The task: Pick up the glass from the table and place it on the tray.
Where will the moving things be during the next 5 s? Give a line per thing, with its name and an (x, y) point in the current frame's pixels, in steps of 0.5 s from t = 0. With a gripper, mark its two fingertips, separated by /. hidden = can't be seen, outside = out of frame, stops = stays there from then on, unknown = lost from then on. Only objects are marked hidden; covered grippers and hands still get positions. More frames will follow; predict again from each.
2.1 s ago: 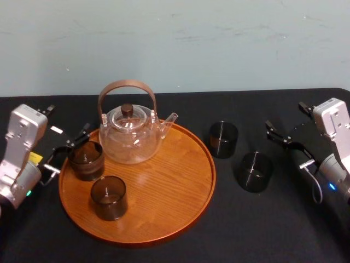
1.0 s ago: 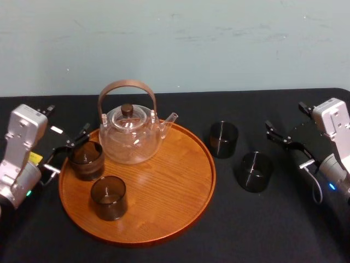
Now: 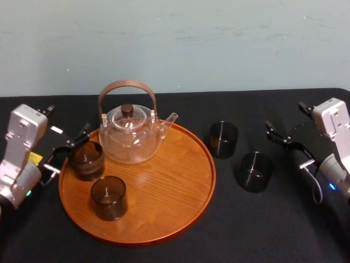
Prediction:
robot's right gripper: (269, 121)/(300, 104) (270, 129)/(300, 113) (262, 149)/(291, 133) (255, 164)/(283, 147) (255, 170)/(283, 155) (253, 175)/(279, 160) (248, 175)/(274, 160) (245, 174)/(270, 159) (242, 173)/(268, 158) stops

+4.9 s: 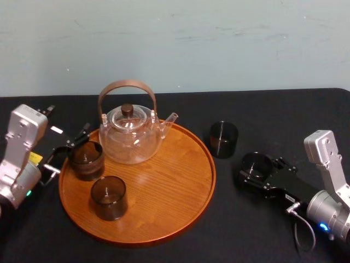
smoky glass cup: (255, 172) (243, 171) (231, 170) (211, 174) (186, 182) (161, 190) (159, 195) stops
robot's right gripper: (243, 171)/(265, 158) (242, 170)/(265, 157) (226, 166)/(249, 149) (190, 181)/(210, 161) (150, 190)/(169, 167) (147, 194)/(166, 171) (145, 199)/(164, 176) (146, 199)/(165, 176) (147, 198)/(168, 173) (155, 182)/(178, 155) (170, 182)/(194, 155)

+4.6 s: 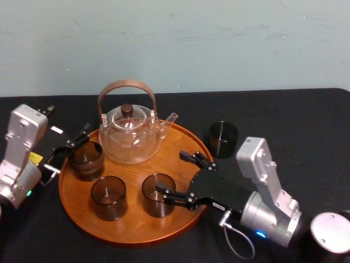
robot's right gripper: (157, 181)/(180, 154) (174, 182)/(198, 156) (198, 188)/(223, 165) (223, 175)/(249, 157) (234, 153)/(260, 139) (235, 141)/(260, 129) (222, 137)/(247, 124) (218, 136)/(241, 123) (213, 135)/(236, 122) (211, 135)/(233, 122) (212, 131)/(235, 117)

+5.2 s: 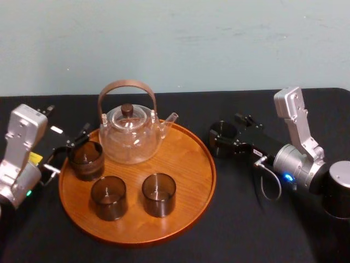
robot's right gripper: (212, 130)/(235, 116) (215, 132)/(239, 118) (218, 133)/(241, 121) (216, 136)/(239, 124) (215, 138)/(238, 126) (214, 139)/(237, 127) (213, 138)/(235, 127) (211, 138)/(233, 127) (210, 138)/(232, 127) (211, 137)/(232, 127) (212, 131)/(233, 120)

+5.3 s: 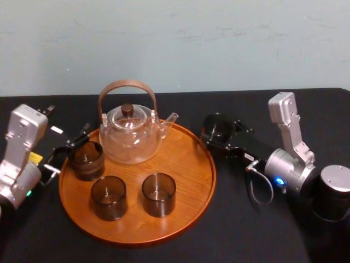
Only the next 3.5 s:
smoky glass cup: (217, 133) (200, 139) (190, 141) (188, 144) (186, 146) (184, 149) stops
robot's right gripper: (204, 133)/(224, 121) (187, 142)/(206, 127) (177, 145)/(195, 129) (173, 146)/(192, 130) (173, 149)/(192, 132) (174, 146)/(193, 129) (184, 135)/(205, 116) (227, 127)/(251, 113)

